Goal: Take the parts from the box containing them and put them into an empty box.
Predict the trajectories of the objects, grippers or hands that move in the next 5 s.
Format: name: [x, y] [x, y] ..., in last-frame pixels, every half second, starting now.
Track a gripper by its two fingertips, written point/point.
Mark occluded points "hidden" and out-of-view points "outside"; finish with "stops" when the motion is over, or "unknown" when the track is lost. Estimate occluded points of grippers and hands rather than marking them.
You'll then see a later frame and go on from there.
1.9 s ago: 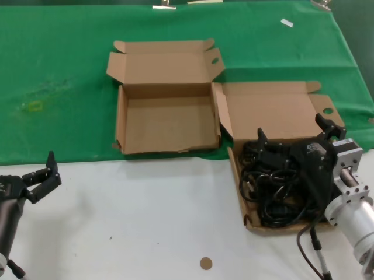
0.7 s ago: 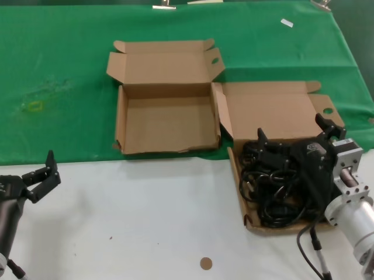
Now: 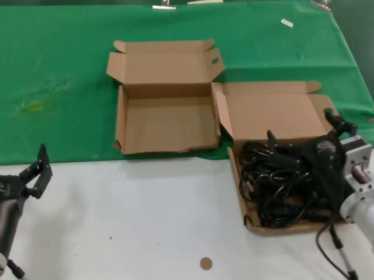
black coiled power cord: [284, 187] [284, 187] [284, 187] [284, 187] [284, 187] [284, 187] [284, 187] [283, 184] [284, 176] [273, 158] [226, 127]
robot's left gripper: outside/[45, 148] [11, 147]/[33, 145] [19, 145]/[26, 145] stops
robot's right gripper: [272, 135]/[327, 115] [279, 146]/[327, 112] [289, 158]/[323, 108] [306, 170]/[325, 113] [307, 201]/[313, 141] [307, 204]/[308, 150] [299, 198]/[299, 156] [295, 187]/[294, 170] [297, 182]/[297, 175] [291, 158]/[290, 152] [247, 119]/[247, 113]

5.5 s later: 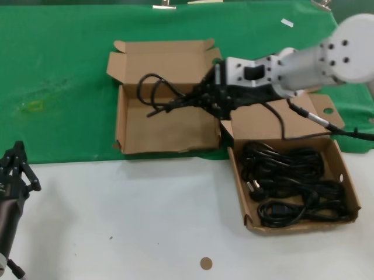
black coiled power cord: [179, 97] [173, 108] [167, 119] stops
robot's left gripper: [20, 145]/[25, 145] [20, 145]/[25, 145] [20, 145]/[25, 145] [20, 145]/[25, 145] [15, 146]/[30, 145] [3, 149]/[40, 146] outside/[49, 150] outside/[52, 152] stops
robot's right gripper: [191, 102]/[191, 96] [178, 92]/[177, 85] [180, 96]/[180, 84] [177, 104]/[177, 77] [161, 119]/[170, 72] [160, 122]/[187, 72] [181, 120]/[222, 79] [220, 122]/[271, 96] [260, 131]/[315, 116] stops

